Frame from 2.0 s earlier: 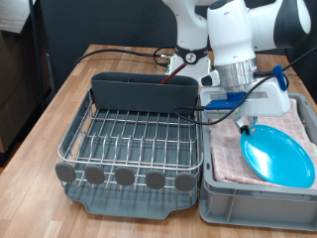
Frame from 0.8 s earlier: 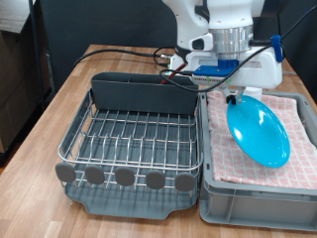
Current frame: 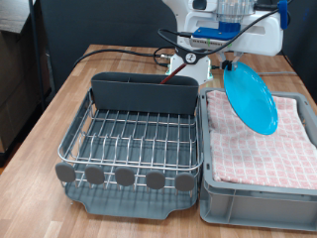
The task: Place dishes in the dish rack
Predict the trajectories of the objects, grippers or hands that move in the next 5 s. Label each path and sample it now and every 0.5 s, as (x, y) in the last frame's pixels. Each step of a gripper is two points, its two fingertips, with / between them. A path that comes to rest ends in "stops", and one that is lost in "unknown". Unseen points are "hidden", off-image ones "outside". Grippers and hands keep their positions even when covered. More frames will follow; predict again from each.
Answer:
blue plate: (251, 98) (247, 94) (217, 82) (189, 71) (171, 64) (160, 62) (143, 60) (126, 60) (113, 62) (109, 74) (111, 93)
gripper: (226, 70)/(227, 70) (223, 66)/(224, 66) (199, 53)/(200, 53) (167, 35)/(168, 35) (155, 29)/(156, 30) (145, 27)/(146, 28) (127, 25)/(129, 26) (110, 24)/(111, 24) (102, 26)/(103, 27) (99, 39)/(100, 39) (100, 60)/(101, 60)

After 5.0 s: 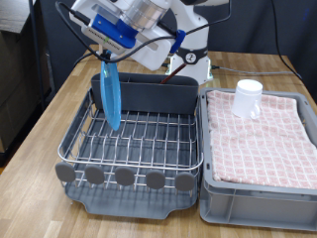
blue plate: (111, 93) (112, 105) (114, 116) (115, 121) (115, 123) (114, 126) stops
gripper: (100, 60)/(101, 60) (101, 75)/(102, 76) (104, 86)/(105, 86) (106, 92)/(107, 93) (109, 94)/(110, 95) (108, 93)/(130, 103) (108, 84)/(144, 97) (111, 64)/(150, 76) (114, 50)/(154, 62) (156, 52)/(196, 53) (196, 53)/(235, 54)

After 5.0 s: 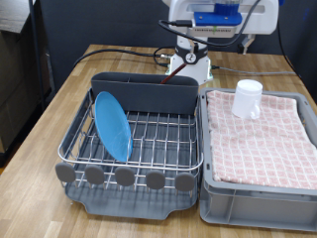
gripper: (196, 53)/(235, 54) (209, 53)/(247, 53) (243, 52)/(279, 51) (254, 53)/(289, 52) (253, 57)/(286, 56) (252, 63)/(284, 62) (248, 72)/(280, 72) (251, 81)/(282, 79) (255, 93)/(286, 90) (251, 105)/(281, 102) (248, 112)/(278, 108)

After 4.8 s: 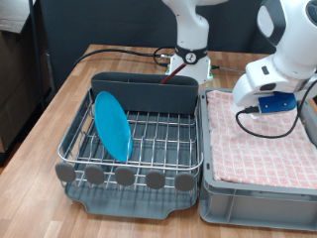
white mug: (247, 99) hidden hidden hidden hidden hidden (244, 92) (238, 95) (232, 99) (220, 112) (208, 126)
gripper: (249, 110)/(279, 106) (247, 114)/(276, 110) (242, 114)/(270, 111) (245, 115)/(261, 114) (250, 113)/(253, 113) (253, 106)/(256, 106) (251, 102)/(254, 103) (251, 99)/(254, 99) (238, 102)/(242, 103) (219, 116)/(224, 117) (210, 139)/(214, 140)

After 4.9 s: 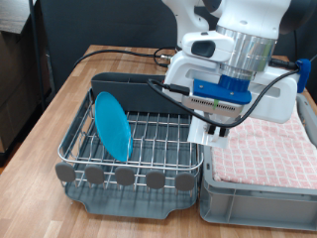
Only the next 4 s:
white mug: (210, 123) (202, 137) (194, 150) (187, 163) (186, 165) (185, 173) (184, 187) (185, 194) (185, 194)
gripper: (211, 135)/(215, 136) (206, 153)/(210, 154) (192, 163)/(196, 164) (187, 174)/(191, 175) (186, 175)/(190, 175) (186, 179)/(190, 180) (182, 183)/(188, 184) (173, 182)/(207, 187) (182, 165)/(228, 170)

